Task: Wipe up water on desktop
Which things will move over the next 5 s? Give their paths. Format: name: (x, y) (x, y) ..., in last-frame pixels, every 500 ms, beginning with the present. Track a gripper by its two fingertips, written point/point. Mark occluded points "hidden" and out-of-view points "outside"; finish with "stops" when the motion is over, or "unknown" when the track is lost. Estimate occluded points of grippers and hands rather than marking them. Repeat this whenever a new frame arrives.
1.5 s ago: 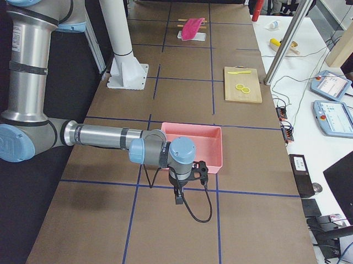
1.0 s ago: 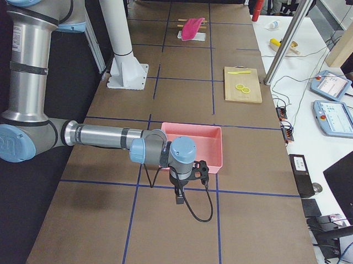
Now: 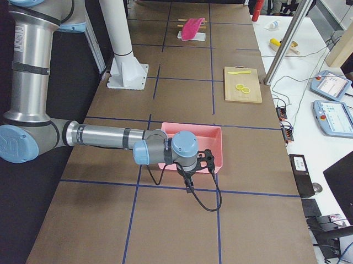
pink cloth: (191, 29) (191, 29) (191, 29) (191, 29) (192, 28) (193, 28) (194, 28) (196, 34) (198, 40) (200, 44) (201, 47)
robot's left gripper: outside/(201, 3) (202, 6)/(200, 10) (199, 13)/(197, 18) (197, 18)/(195, 22) (196, 20)/(195, 22) (196, 21)/(196, 21) (197, 18)/(197, 19) (202, 20)/(202, 20) (201, 29)/(201, 29) (202, 33)/(203, 33) (202, 36)/(203, 36)
robot's right gripper: (186, 169)/(189, 188) (187, 160)/(190, 178) (187, 157)/(190, 175) (187, 158)/(189, 176) (186, 158)/(188, 176) (186, 158)/(188, 176) (187, 155)/(190, 173) (189, 141)/(194, 157) (195, 118)/(206, 131) (195, 90)/(207, 100) (188, 62)/(199, 70)

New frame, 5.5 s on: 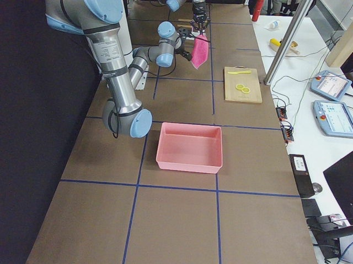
pink cloth: (200, 51) (193, 53) (186, 54) (184, 54) (185, 58) (185, 64) (186, 71) (186, 75) (186, 78) (186, 78) (184, 88)
robot's left gripper: (200, 38)/(201, 38) (190, 41)/(190, 41) (186, 41)/(187, 41) (186, 41)/(187, 41) (182, 39)/(189, 39) (181, 36)/(192, 36) (186, 33)/(192, 36) (187, 21)/(187, 26) (191, 8)/(187, 14) outside/(191, 0) outside
robot's right gripper: (179, 53)/(190, 60) (177, 51)/(188, 58) (178, 51)/(187, 57) (182, 54)/(183, 55) (182, 55)/(183, 55) (184, 59)/(184, 60) (183, 71)/(184, 71) (183, 77)/(183, 77) (184, 78)/(184, 79) (184, 79)/(184, 79) (182, 85)/(182, 85)

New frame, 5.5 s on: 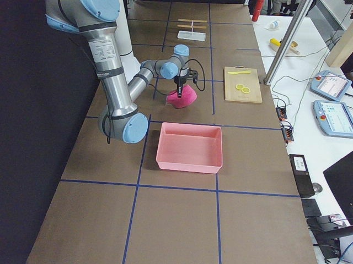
pink cloth: (182, 97) (183, 92) (184, 88) (184, 88) (183, 92) (182, 97) (183, 96) (185, 95) (187, 86) (189, 91) (191, 98)
robot's right gripper: (179, 97)/(179, 97) (179, 102)/(179, 103) (178, 95)/(178, 95) (181, 82)/(180, 82) (181, 82)/(181, 82) (180, 98)/(180, 98) (180, 110)/(180, 110) (183, 96)/(183, 96) (185, 85)/(185, 85) (188, 86)/(188, 86) (189, 90)/(189, 90)

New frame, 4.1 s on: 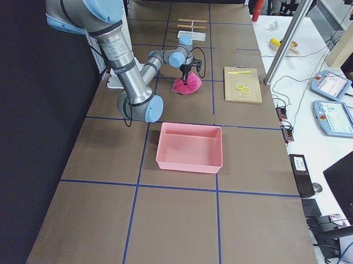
pink cloth: (187, 85) (189, 92) (191, 99) (191, 110) (189, 127) (188, 139) (188, 150) stops
robot's right gripper: (185, 84)/(185, 85) (188, 86)/(188, 86) (189, 92)/(189, 92) (188, 120)/(188, 120) (186, 128)/(186, 128) (185, 124)/(186, 134) (180, 134)/(182, 150) (168, 170)/(170, 189) (169, 174)/(170, 193) (169, 167)/(169, 186) (168, 166)/(169, 185)

